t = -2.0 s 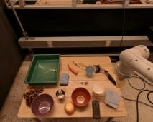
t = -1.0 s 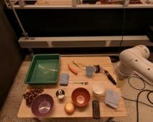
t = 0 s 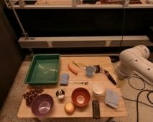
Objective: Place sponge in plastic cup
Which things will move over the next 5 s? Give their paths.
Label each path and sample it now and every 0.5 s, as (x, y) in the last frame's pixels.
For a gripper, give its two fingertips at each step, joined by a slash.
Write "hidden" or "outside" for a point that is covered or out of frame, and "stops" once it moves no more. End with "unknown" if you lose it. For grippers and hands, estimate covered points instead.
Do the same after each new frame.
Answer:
robot's right gripper: (118, 86)/(114, 72) (118, 86)/(114, 72) (118, 86)/(114, 72) (115, 81)/(108, 67) (104, 76)/(92, 66) (100, 76)/(87, 67) (92, 70)/(83, 66) (85, 69)/(71, 68) (83, 68)/(70, 68) (72, 65)/(59, 66) (70, 69)/(58, 70)

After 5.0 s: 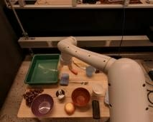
blue sponge: (65, 79) (65, 79) (65, 79) (65, 79) (65, 79) (65, 79) (65, 80) (65, 79) (74, 72) (81, 67) (84, 66)
robot's right gripper: (70, 69)/(58, 70) (70, 74)/(58, 74) (72, 74)/(60, 73) (72, 74)/(60, 74) (71, 75)/(59, 75) (70, 76)/(59, 76) (69, 77)/(58, 77) (66, 78)/(63, 78) (73, 70)/(72, 70) (79, 66)/(78, 66) (82, 65)/(81, 64)

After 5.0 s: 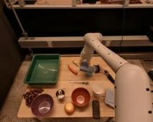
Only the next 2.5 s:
blue sponge: (84, 66) (89, 64) (90, 65) (90, 67) stops
robot's right gripper: (82, 65)/(81, 64) (87, 63)/(86, 63) (89, 64)/(88, 64) (88, 66)/(87, 65) (91, 67)/(85, 65) (96, 68)/(82, 64)

